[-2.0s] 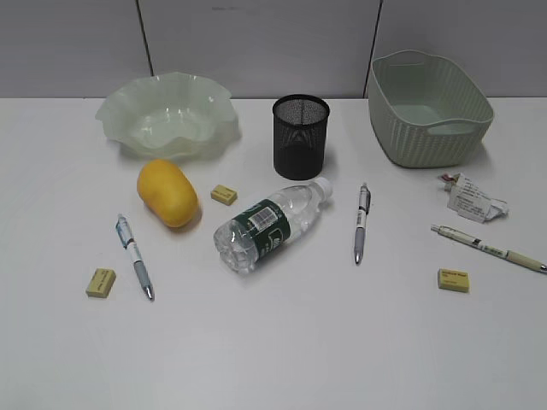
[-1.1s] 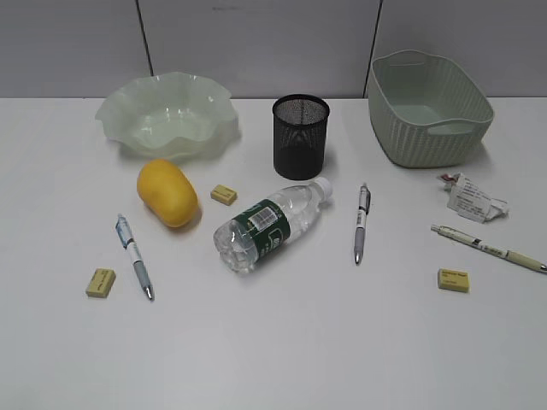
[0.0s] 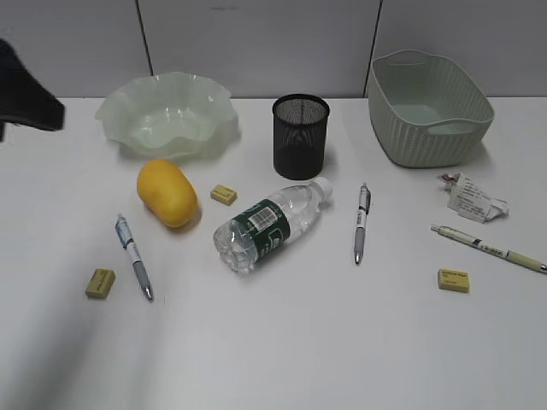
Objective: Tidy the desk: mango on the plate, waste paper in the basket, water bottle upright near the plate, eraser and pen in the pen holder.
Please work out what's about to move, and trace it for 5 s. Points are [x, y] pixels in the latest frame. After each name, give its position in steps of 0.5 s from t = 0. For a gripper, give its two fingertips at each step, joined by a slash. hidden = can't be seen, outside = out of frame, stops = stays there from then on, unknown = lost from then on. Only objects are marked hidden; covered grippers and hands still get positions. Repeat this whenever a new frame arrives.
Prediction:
yellow mango: [168, 193] [168, 193] [168, 193] [168, 193] [168, 193] [168, 193] [168, 193] [161, 181] [144, 149] [127, 117] [130, 63]
robot's left gripper: outside/[45, 116] [116, 178]/[161, 166] [127, 190]/[172, 178] [140, 170]/[186, 154] [139, 198]/[186, 181] [146, 209]/[193, 191] [154, 220]/[199, 201] [158, 222]/[196, 206] [134, 225]/[179, 211] [112, 147]/[158, 135] [123, 73]/[158, 55]

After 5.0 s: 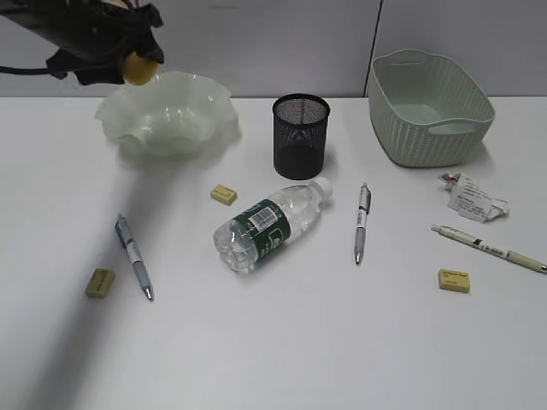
yellow mango: [130, 59] [147, 100] [183, 122] stops
robot's left gripper: [125, 76]/[159, 59] [141, 112]/[174, 96] [140, 119]/[173, 101] [110, 139]/[151, 129] [115, 164]/[152, 163] [45, 189]/[85, 201] outside outside stops

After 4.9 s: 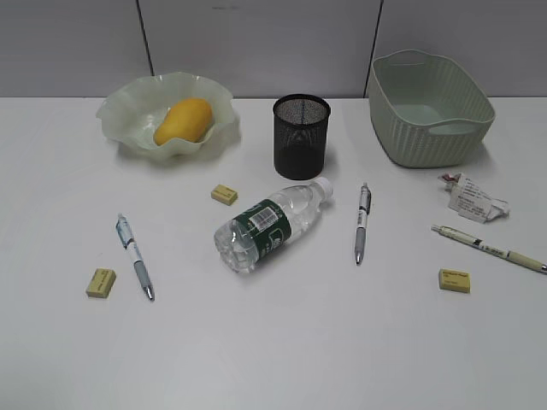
crumpled white paper: [473, 199] [473, 199] [473, 199] [473, 200] [476, 194] [503, 159] [510, 78] [484, 46] [449, 93] [415, 119] [414, 120]
robot's right gripper: outside outside [497, 149]/[542, 139] [451, 186]/[489, 175] [460, 193]/[468, 191] [482, 166]/[485, 166] [508, 17]/[511, 16] [477, 25]/[480, 25] [443, 55]/[486, 53] [440, 79]/[480, 77] [474, 118]/[514, 119]

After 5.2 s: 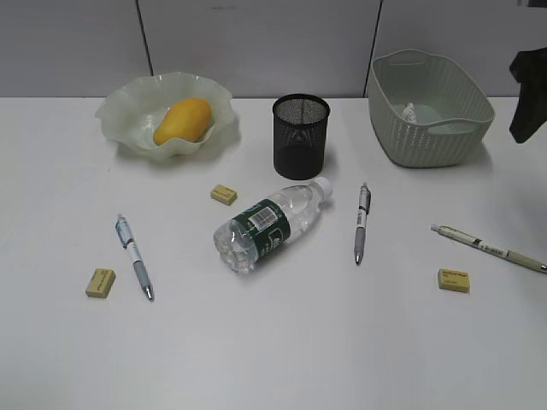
robot's left gripper: outside outside outside outside outside [44, 131]/[87, 154] [215, 133]/[248, 157] [256, 157]/[294, 184] [266, 186]/[302, 212] [267, 204]/[296, 226] [263, 208]/[288, 227]
robot's right gripper: [517, 133]/outside outside outside stops

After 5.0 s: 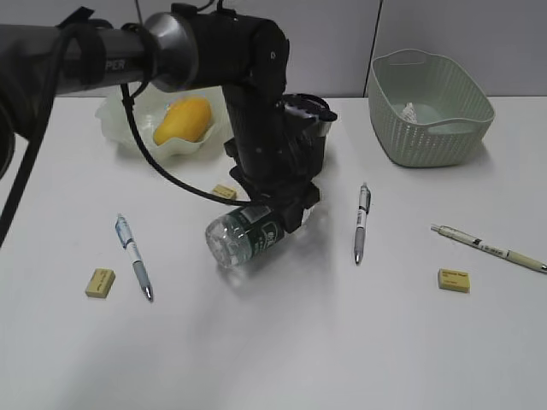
clear water bottle with green label: [265, 222] [238, 144] [121, 96] [24, 87] [26, 99] [57, 116] [88, 132] [86, 134] [82, 139] stops
robot's left gripper: [265, 206]/[290, 224] [261, 142]/[290, 157] [120, 64]/[157, 76] outside/[34, 72] outside/[20, 54] [28, 130]/[68, 127] [68, 123]/[103, 121] [68, 127]/[103, 125] [62, 139]/[100, 137] [61, 166]/[107, 164] [32, 165]/[84, 163]

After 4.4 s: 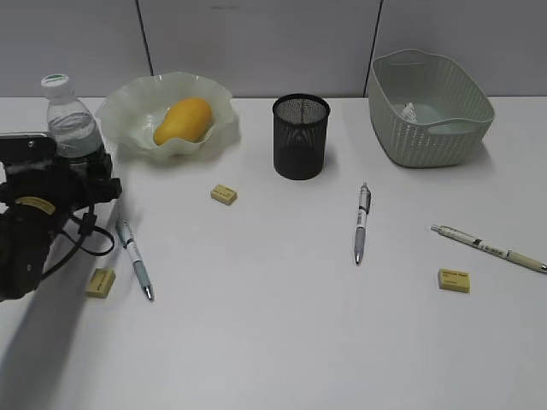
robot's left gripper: [63, 162]/[107, 160] [40, 167]/[90, 165] [23, 143]/[77, 146] outside outside outside stops
robot's right gripper: outside outside outside outside outside outside outside outside [529, 128]/outside [518, 193]/outside [501, 199]/[526, 179]

